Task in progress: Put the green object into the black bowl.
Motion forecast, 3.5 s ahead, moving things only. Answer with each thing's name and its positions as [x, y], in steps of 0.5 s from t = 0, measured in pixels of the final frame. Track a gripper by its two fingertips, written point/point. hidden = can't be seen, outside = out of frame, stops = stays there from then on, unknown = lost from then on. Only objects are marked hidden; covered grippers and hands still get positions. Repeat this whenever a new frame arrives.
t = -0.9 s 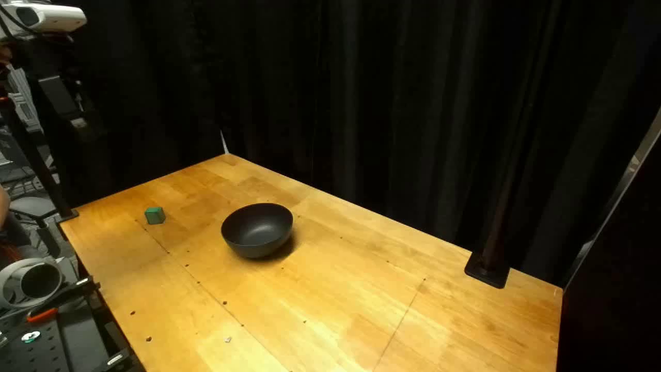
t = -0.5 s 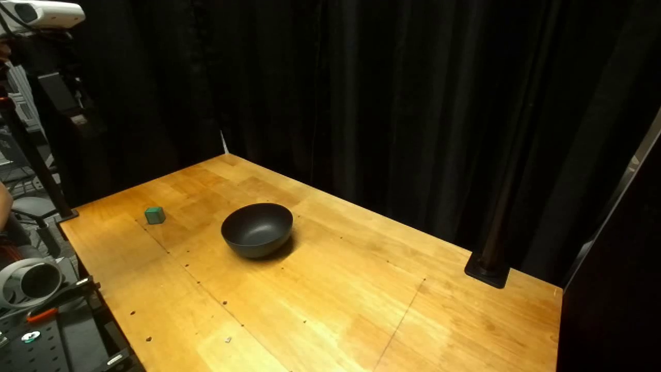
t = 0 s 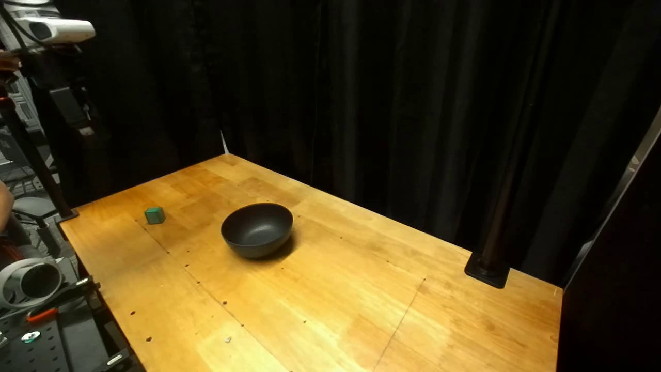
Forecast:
green cube: [155, 215] [155, 215] [155, 215] [155, 215] [156, 215] [176, 197] [215, 202] [261, 222]
gripper: [102, 146]/[108, 139] [118, 186]/[118, 174] [130, 210]/[131, 198] [146, 217]/[148, 205] [160, 220]/[162, 214] [174, 207]/[177, 205] [218, 191]/[221, 189] [239, 201]/[248, 196]

